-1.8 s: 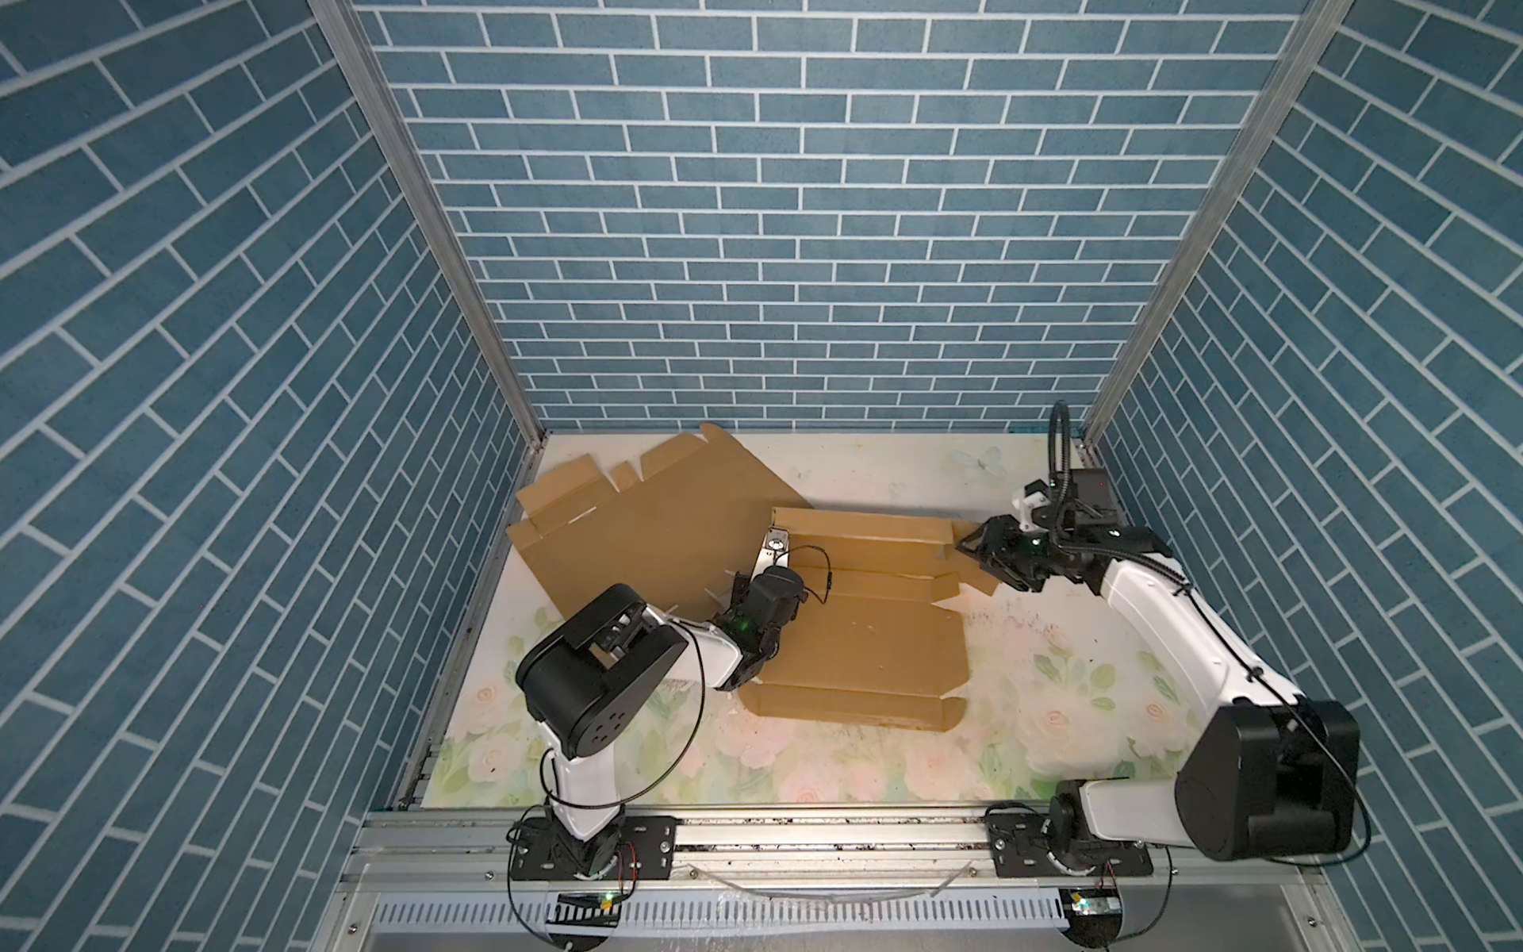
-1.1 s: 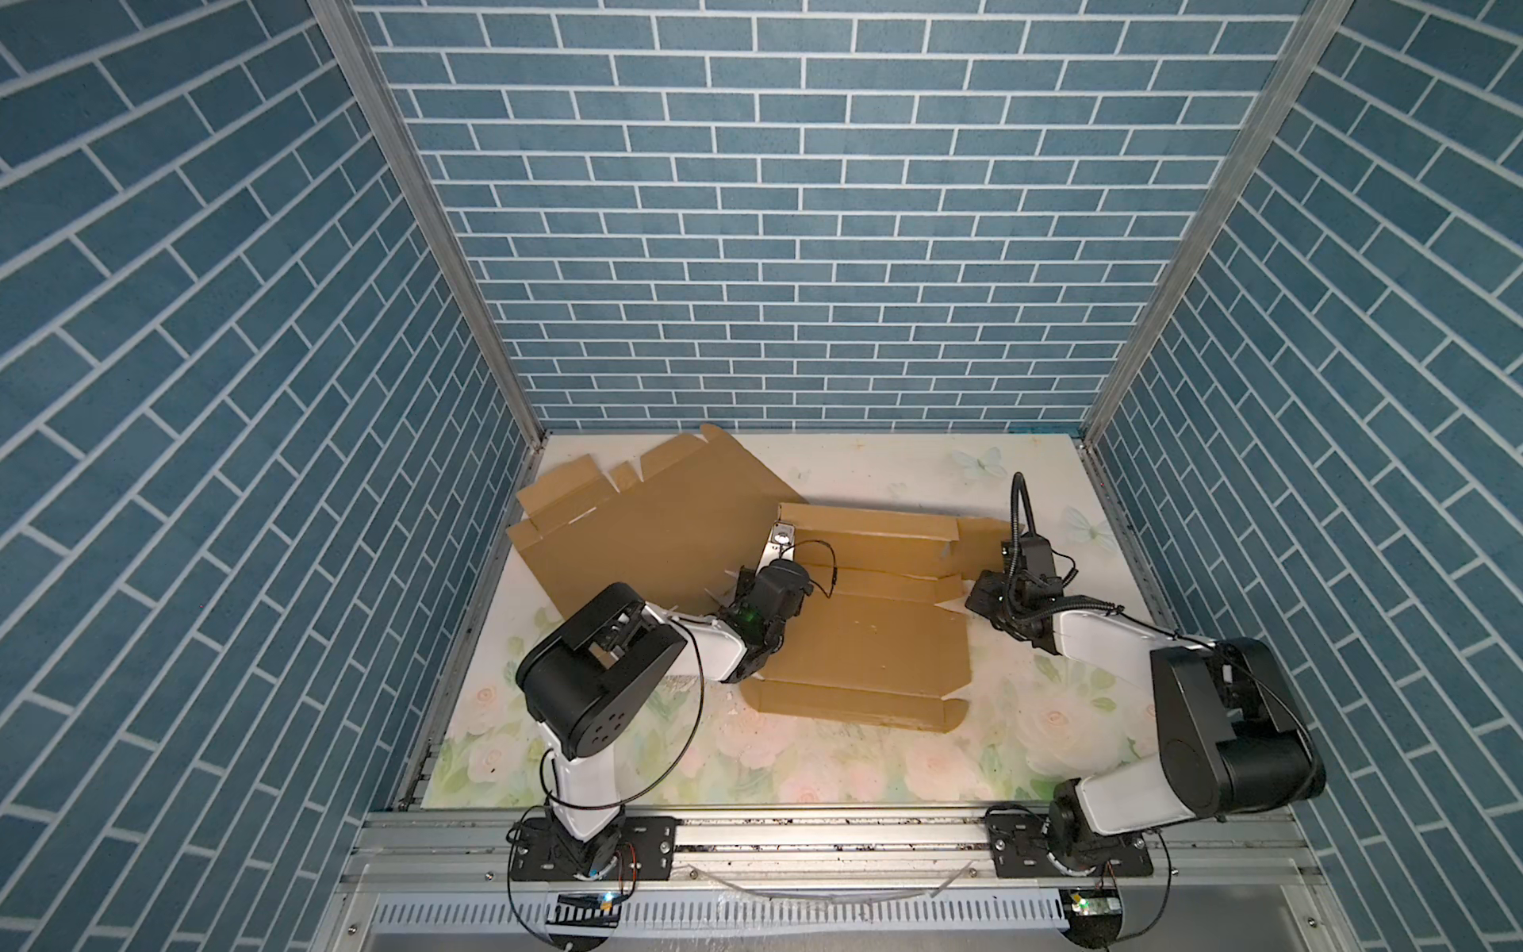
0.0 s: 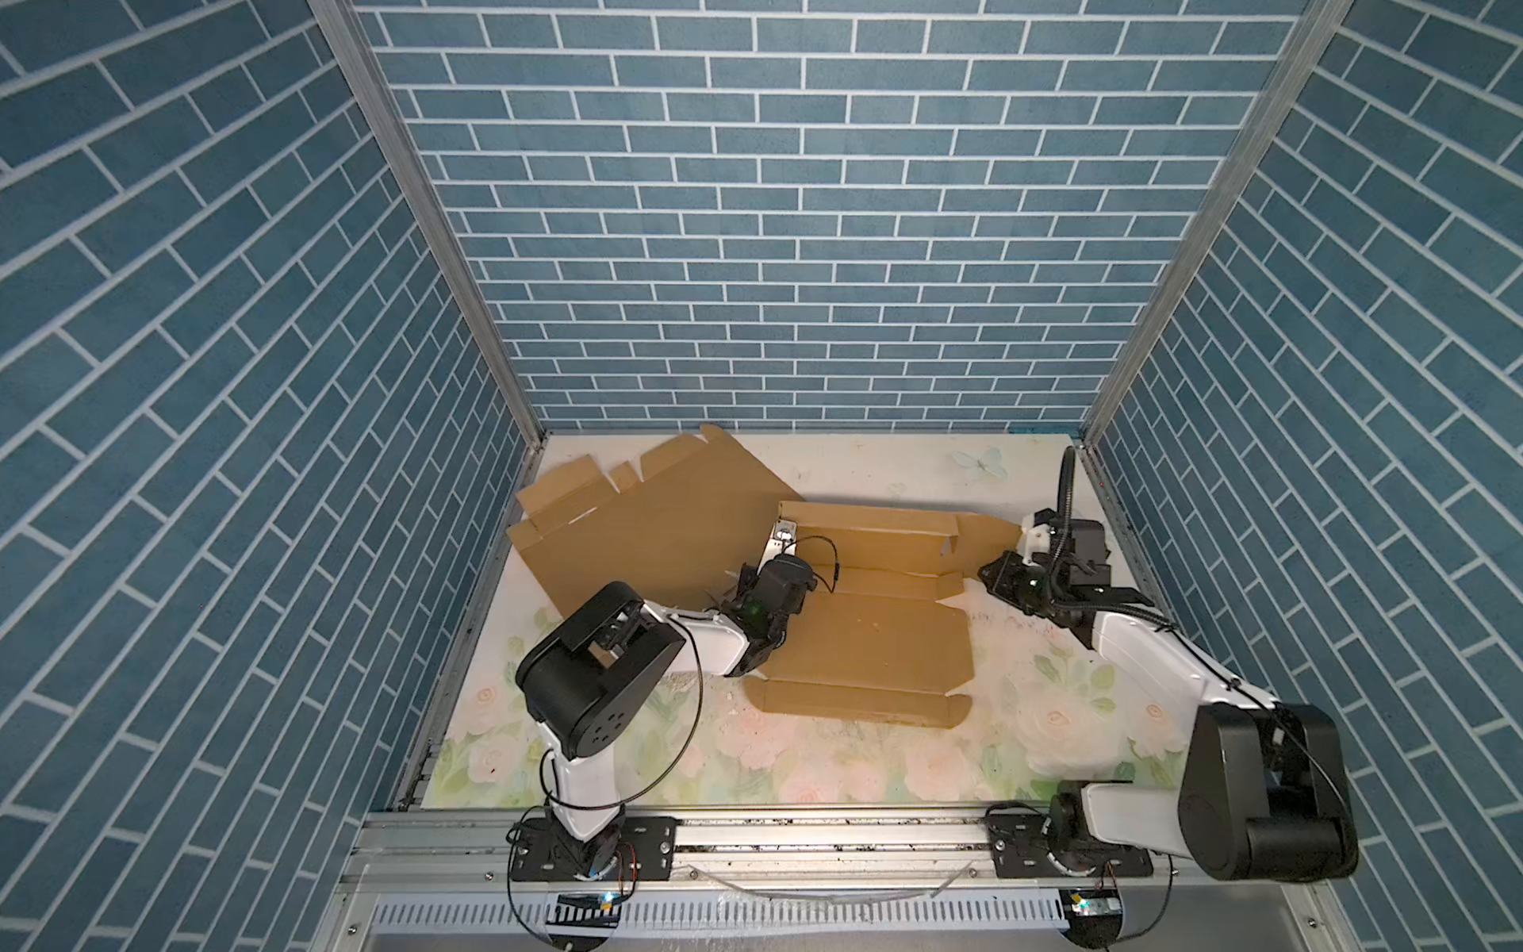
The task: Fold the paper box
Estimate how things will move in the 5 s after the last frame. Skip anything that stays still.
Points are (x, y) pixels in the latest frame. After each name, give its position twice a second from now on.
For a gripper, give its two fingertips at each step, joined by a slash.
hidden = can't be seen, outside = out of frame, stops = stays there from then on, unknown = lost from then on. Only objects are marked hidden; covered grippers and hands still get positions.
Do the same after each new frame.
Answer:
robot's right gripper: (979, 571)/(986, 575) (1008, 543)/(1035, 545) (990, 551)/(998, 549) (989, 547)/(990, 547) (959, 554)/(960, 554) (946, 552)/(954, 552) (972, 528)/(989, 530) (1005, 516)/(1023, 521) (938, 560)/(963, 554) (928, 551)/(950, 545) (937, 530)/(946, 529)

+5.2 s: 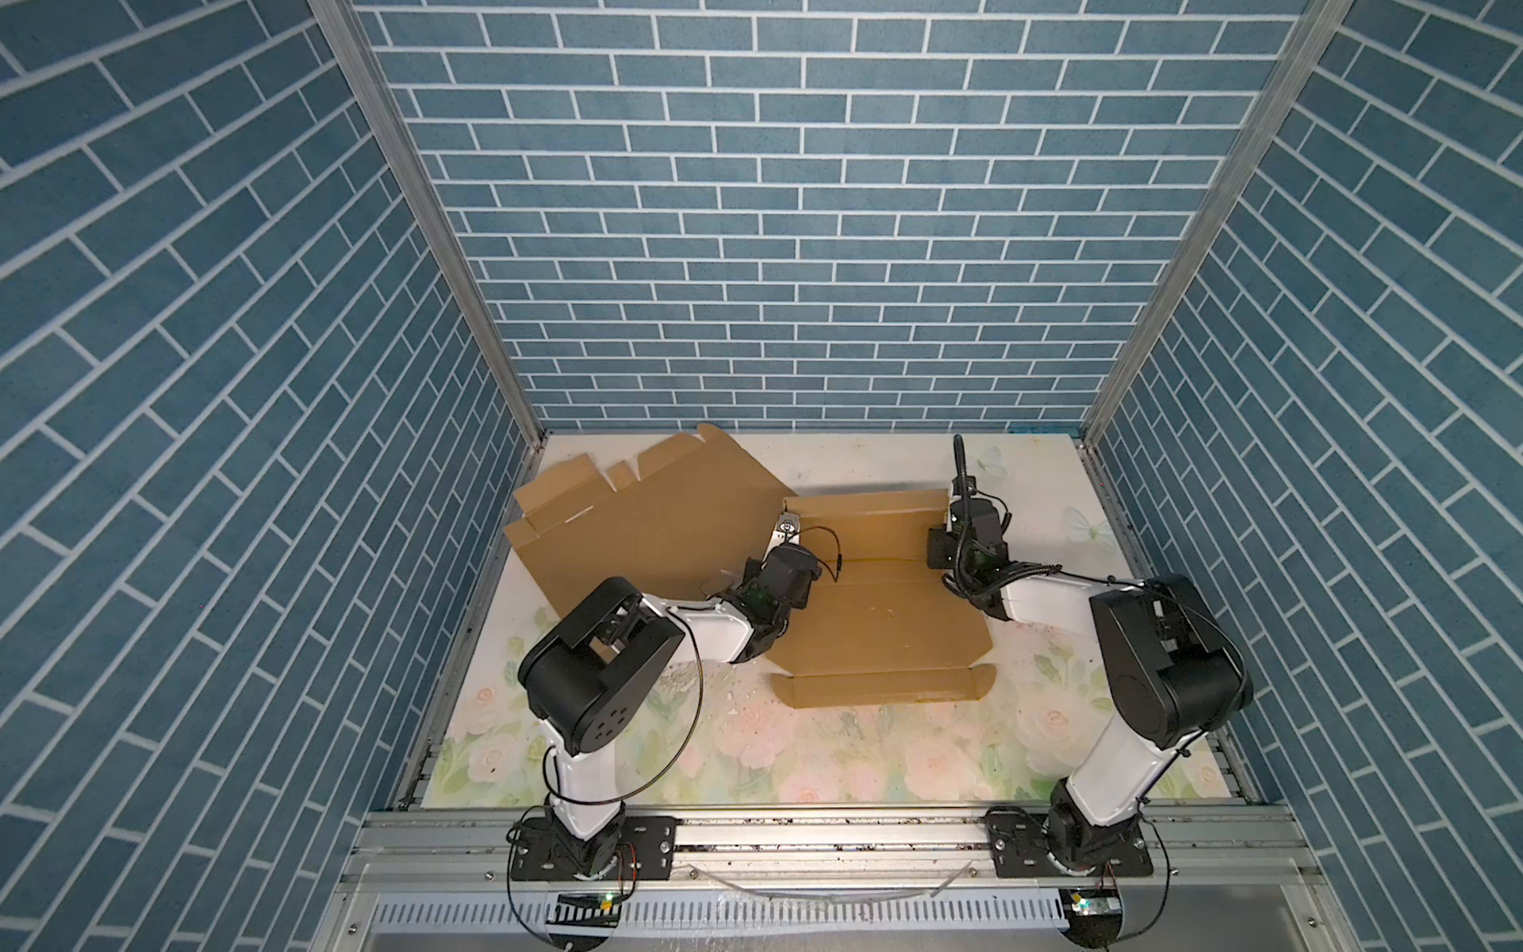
brown cardboard box: (878, 597) (883, 602) (891, 623) (904, 624) (897, 617) (885, 609) (885, 609) (885, 614) (900, 595) (902, 572) (897, 561)
robot's left gripper: (780, 557)/(784, 558) (784, 560)/(788, 561) (784, 598)/(788, 599) (796, 649)/(811, 648) (773, 638)/(801, 637) (787, 572)/(817, 584) (802, 570)/(828, 585) (799, 594)/(815, 599) (801, 608)/(811, 607) (820, 616)/(829, 612) (823, 621)/(832, 614)
robot's right gripper: (947, 529)/(950, 529) (955, 536)/(957, 536) (966, 573)/(968, 573) (957, 594)/(963, 592) (936, 578)/(954, 571) (927, 561)/(950, 552) (931, 516)/(957, 510) (969, 489)/(998, 487) (992, 497)/(1021, 497) (1006, 478)/(1042, 482) (967, 472)/(1011, 478)

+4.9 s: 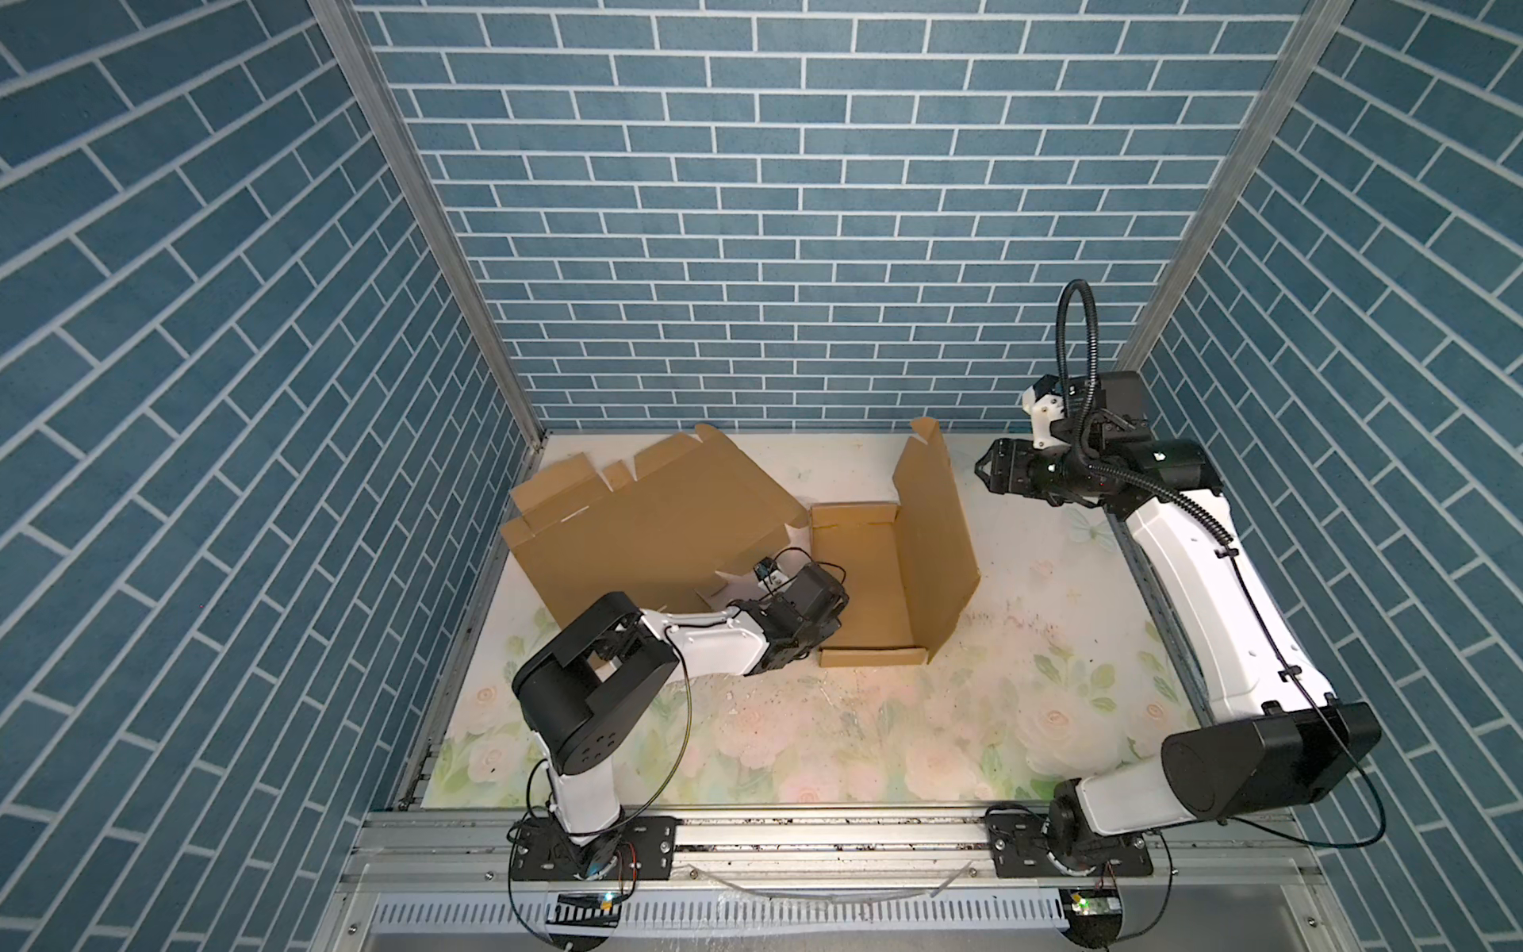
robot's left gripper: (813, 621)/(822, 615) (835, 621)/(846, 612) (823, 598)/(860, 585) (734, 529)/(777, 523) (674, 509)/(719, 497) (663, 508)/(717, 507) (714, 482)/(757, 503) (756, 476)/(786, 502) (784, 485)/(804, 508) (791, 491)/(800, 501) (799, 494)/(800, 495)
robot's right gripper: (978, 468)/(1020, 474) (952, 498)/(988, 498) (964, 503)/(975, 499) (977, 505)/(978, 504) (930, 496)/(931, 493) (917, 491)/(925, 461) (1000, 477)/(1032, 460) (1017, 539)/(1050, 533) (984, 547)/(1008, 540) (981, 549)/(992, 545) (982, 535)/(983, 534)

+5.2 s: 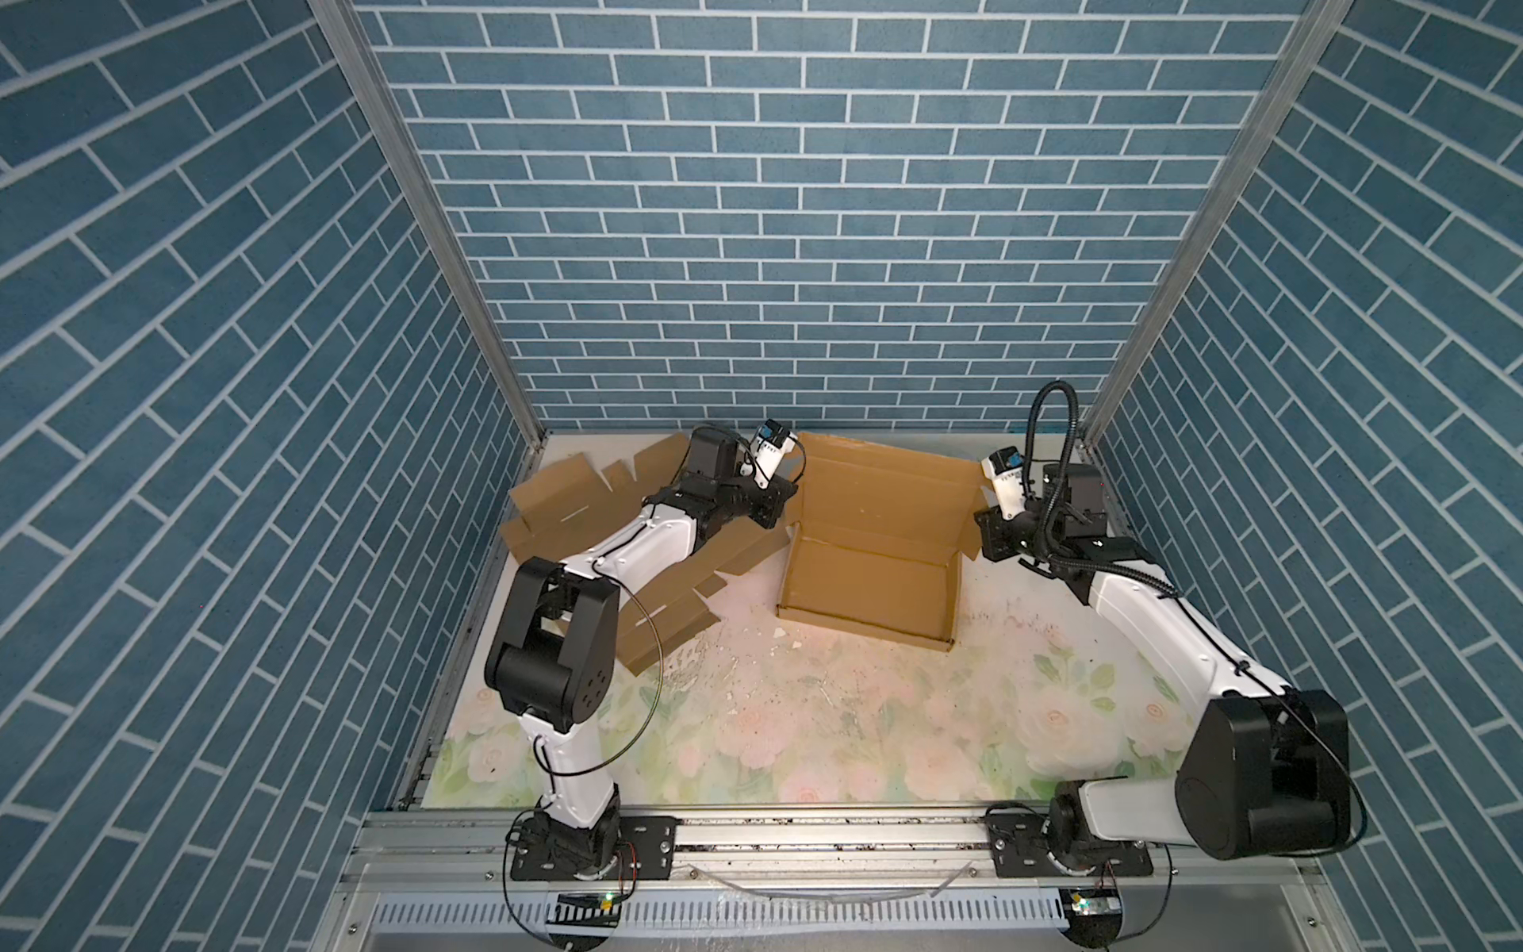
brown cardboard box: (880, 538) (883, 521) (888, 528) (896, 533) (901, 535) (905, 535) (906, 540) (904, 554) (903, 568) (902, 578) (897, 590)
robot's left gripper: (795, 487)/(796, 488) (797, 485)/(798, 486) (805, 495)/(806, 495) (816, 502)/(817, 502) (820, 505)/(821, 505) (826, 506)/(828, 507) (824, 519)/(825, 519) (821, 525)/(822, 526) (820, 532)/(821, 533) (817, 537)/(819, 539) (804, 564)/(813, 569)
robot's right gripper: (976, 516)/(977, 516) (966, 489)/(967, 489) (969, 500)/(970, 500) (978, 505)/(979, 505) (979, 510)/(980, 510) (983, 514)/(984, 514) (984, 524)/(985, 524) (964, 543)/(986, 544) (967, 562)/(994, 559) (970, 501)/(992, 500) (914, 514)/(930, 515)

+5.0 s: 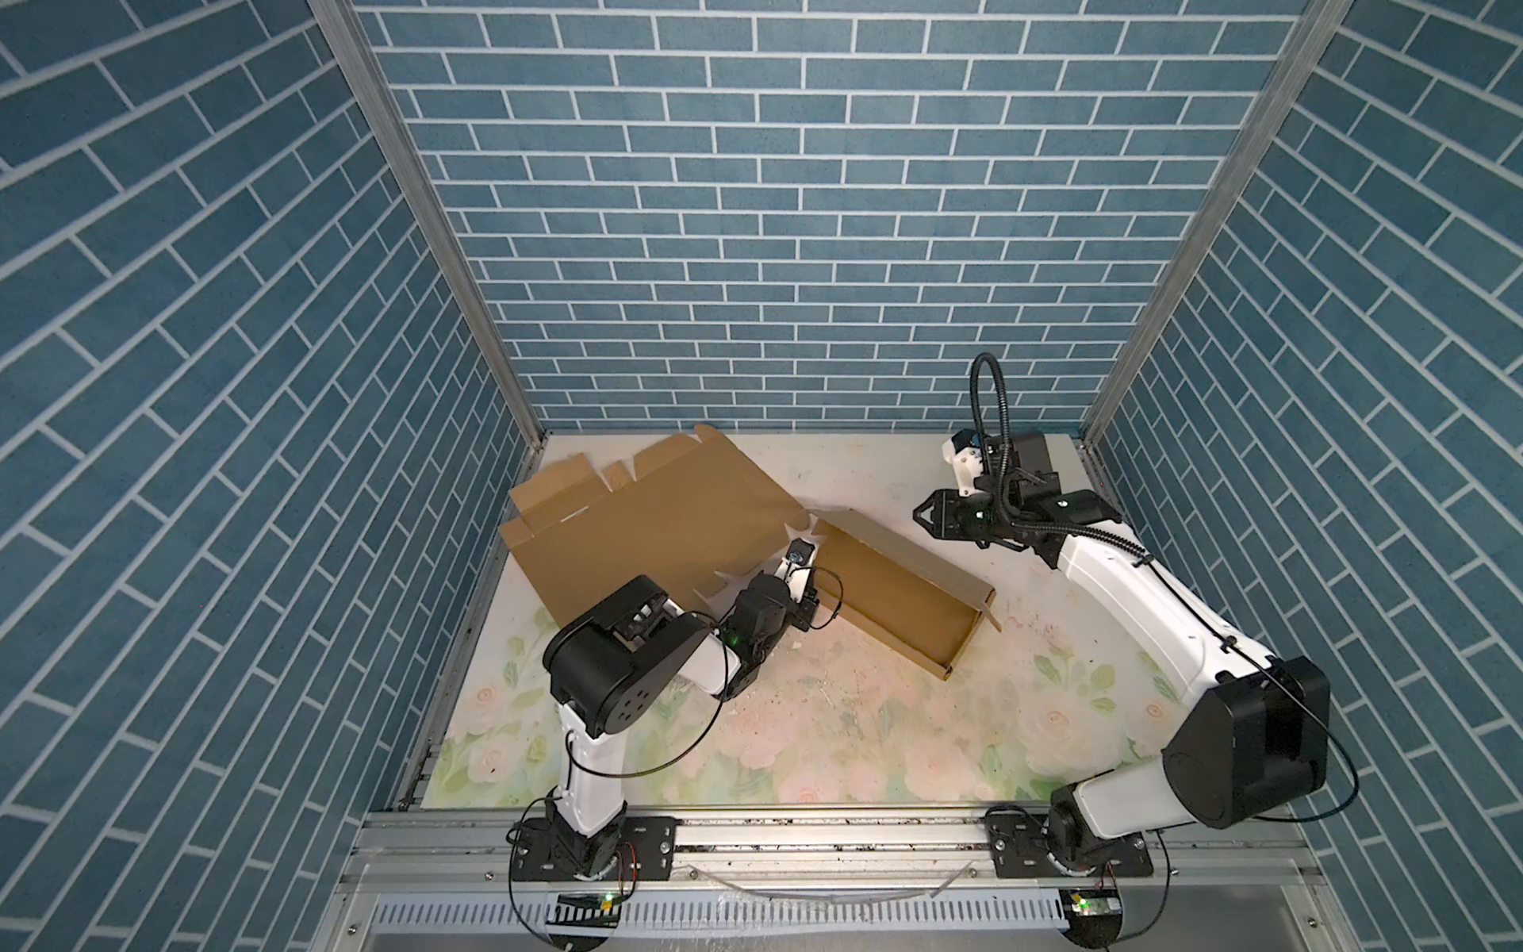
robot's left gripper: (804, 564)/(813, 569) (733, 511)/(757, 516) (780, 459)/(809, 465) (797, 534)/(829, 545) (790, 569)/(820, 576) (786, 601)/(817, 604) (789, 555)/(820, 557) (794, 576)/(819, 576) (782, 568)/(813, 566) (785, 566)/(812, 564) (788, 560)/(802, 557)
robot's right gripper: (914, 514)/(930, 515) (899, 535)/(914, 535) (890, 560)/(904, 557) (883, 581)/(897, 577) (919, 572)/(948, 573) (960, 597)/(992, 613) (938, 587)/(967, 600) (941, 579)/(958, 584) (933, 575)/(969, 590) (940, 585)/(974, 612) (935, 595)/(966, 625)

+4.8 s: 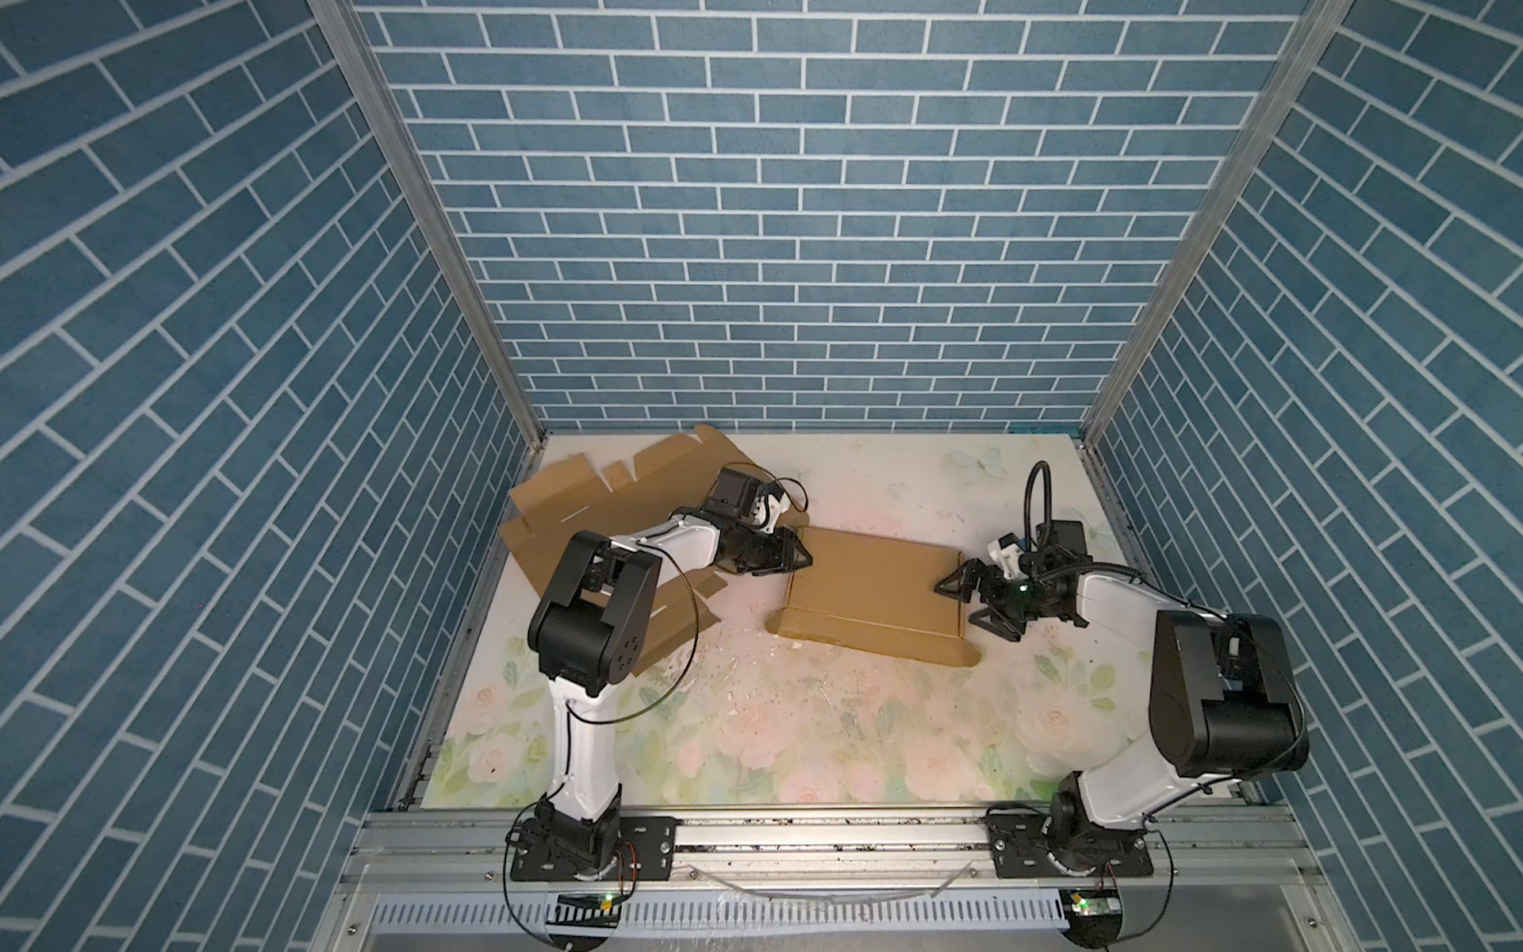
brown cardboard box: (873, 595) (867, 585) (864, 579) (860, 576) (861, 563) (863, 570) (864, 576) (852, 569) (852, 569) (858, 577) (847, 600)
robot's left gripper: (791, 562)/(808, 560) (784, 559)/(795, 556) (779, 558)/(787, 555) (770, 560)/(787, 553) (772, 518)/(806, 539) (820, 567)/(829, 622) (814, 565)/(818, 616) (809, 557)/(813, 598) (806, 567)/(808, 596) (792, 571)/(798, 604) (802, 599)/(806, 629)
robot's right gripper: (937, 588)/(970, 618) (933, 597)/(960, 629) (927, 589)/(950, 621) (912, 576)/(925, 599) (918, 562)/(923, 585) (923, 569)/(927, 595) (922, 573)/(925, 601) (915, 565)/(916, 594) (920, 549)/(919, 592) (967, 527)/(981, 560) (963, 563)/(988, 578)

